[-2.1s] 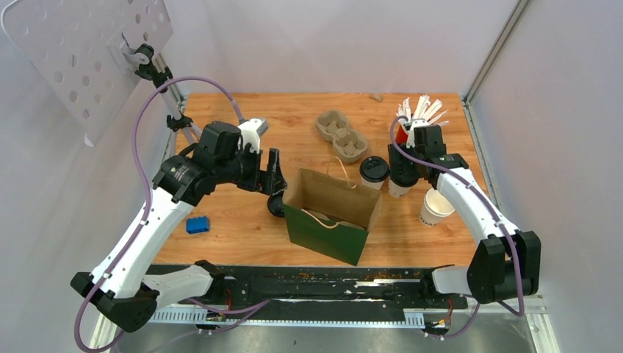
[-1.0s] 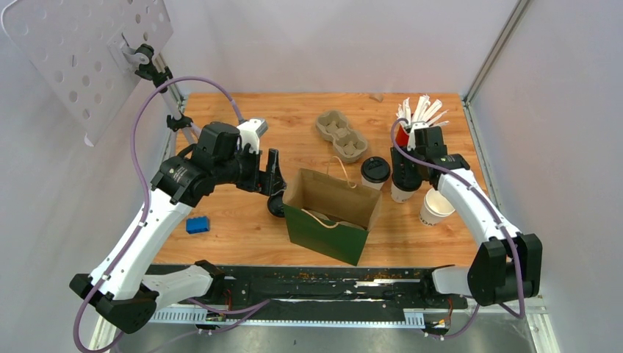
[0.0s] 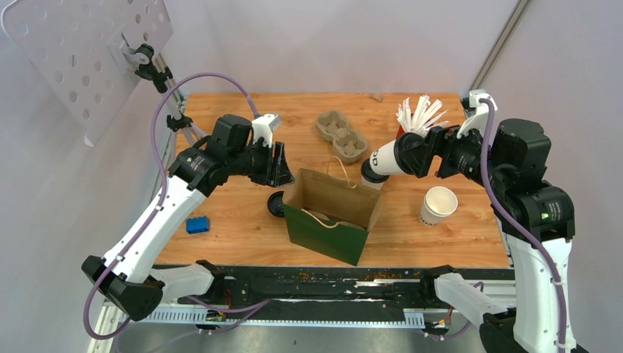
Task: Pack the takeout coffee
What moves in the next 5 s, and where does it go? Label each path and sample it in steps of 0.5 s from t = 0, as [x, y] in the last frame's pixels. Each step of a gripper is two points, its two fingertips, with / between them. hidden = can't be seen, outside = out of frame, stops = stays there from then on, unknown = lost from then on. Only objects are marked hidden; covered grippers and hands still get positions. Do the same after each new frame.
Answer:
green paper bag: [331, 216] [330, 216] [329, 216] [333, 213] [337, 209] [338, 204] [339, 196] [331, 204] [327, 217] stops
white coffee cup with black lid: [397, 157] [372, 182] [354, 205] [343, 201] [337, 197] [338, 203] hidden hidden hidden hidden hidden
robot's left gripper: [282, 176]/[294, 179] [288, 179]/[295, 181] [296, 180]/[296, 180] [300, 179]/[300, 179] [302, 174]/[302, 174] [309, 173]/[309, 173] [312, 167]/[312, 167] [301, 171]/[306, 173] [280, 196]/[293, 201] [279, 201]/[293, 208] [275, 211]/[290, 220]
robot's right gripper: [402, 152]/[428, 146] [387, 184]/[403, 173] [370, 199]/[383, 185] [334, 209]/[349, 186] [339, 213]/[350, 182] [340, 214]/[350, 184] [335, 214]/[342, 184] [338, 225]/[343, 194] [336, 238]/[338, 208] [335, 240]/[337, 209] [331, 240]/[333, 210]

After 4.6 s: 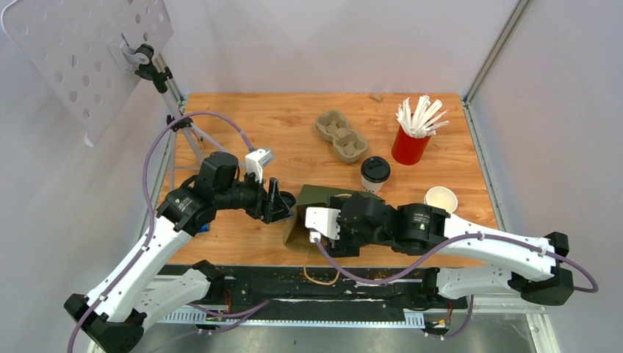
robot's left gripper: [278, 205]/[292, 213] [275, 212]/[289, 221] [282, 211]/[289, 215] [290, 213]/[290, 213] [286, 214]/[293, 223] [277, 227]/[288, 236] [279, 228]/[290, 237] [285, 226]/[295, 235] [282, 223]/[293, 232] [286, 223]/[291, 228] [291, 230]/[291, 230]
robot's right gripper: [335, 241]/[337, 211] [329, 239]/[331, 209] [320, 237]/[322, 208] [329, 241]/[328, 213] [332, 244]/[330, 216] [328, 242]/[328, 215] [328, 243]/[327, 215] [327, 243]/[326, 216] [325, 244]/[325, 216] stops

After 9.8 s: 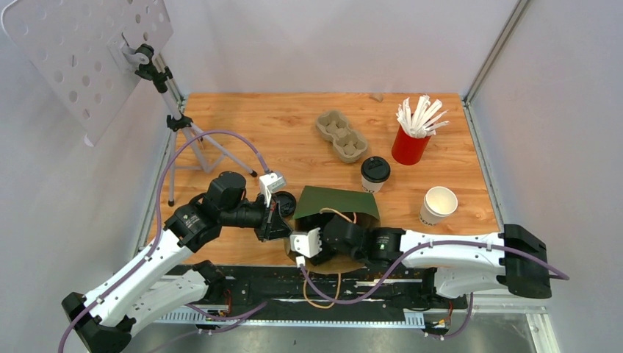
robot's right gripper: [321, 234]/[319, 205] [323, 236]/[321, 210] [320, 234]/[319, 217] [312, 229]/[312, 222] [312, 225]/[311, 219] [311, 223]/[311, 217] [317, 232]/[317, 219] [310, 238]/[310, 215] [299, 202]/[307, 174] [336, 154]/[358, 138] [364, 169]/[391, 159]

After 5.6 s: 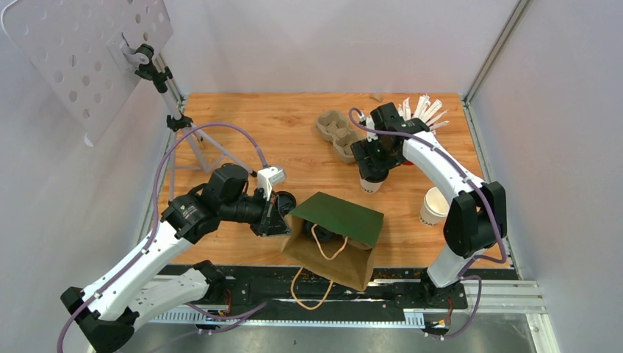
robot's left gripper: [291, 231]/[291, 231] [291, 230]/[291, 230] [291, 229]/[291, 229] [292, 229]/[292, 229] [292, 229]/[292, 229] [292, 229]/[292, 229] [294, 224]/[294, 224] [297, 218]/[297, 218] [293, 221]/[293, 221] stops
robot's right gripper: [363, 177]/[388, 168] [362, 171]/[388, 162] [364, 172]/[386, 165] [362, 172]/[386, 164] [360, 170]/[385, 161] [361, 171]/[384, 163] [366, 172]/[387, 164] [372, 151]/[397, 140] [367, 169]/[394, 158] [365, 172]/[391, 163] [366, 174]/[390, 165]

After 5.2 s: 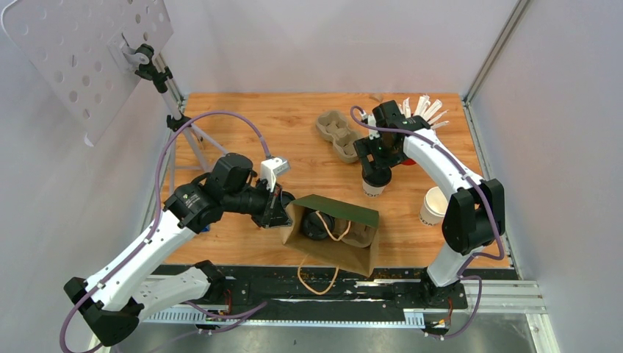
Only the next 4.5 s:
green paper bag: [331, 233] [331, 233] [331, 233] [333, 224] [334, 217] [336, 213] [337, 212] [338, 210] [340, 205] [343, 201]
white coffee cup with black lid: [317, 222] [317, 222] [317, 222] [317, 218] [317, 213] [317, 210] [317, 209] [318, 208] stops
white coffee cup with black lid: [376, 178] [377, 178] [377, 178] [381, 167] [392, 154] [404, 166] [391, 193] [379, 206] [382, 201] [384, 197]
robot's left gripper: [291, 222]/[291, 222] [292, 222]/[292, 222] [292, 220]/[292, 220] [294, 213]/[294, 213] [295, 208]/[295, 208] [297, 205]/[297, 205] [297, 205]/[297, 205] [300, 200]/[300, 200] stops
robot's right gripper: [366, 174]/[390, 166] [367, 175]/[391, 167] [368, 174]/[390, 167] [370, 170]/[393, 163] [386, 151]/[412, 142] [411, 167]/[439, 152] [399, 213]/[417, 190] [388, 214]/[404, 192] [392, 206]/[410, 184] [393, 207]/[411, 184]

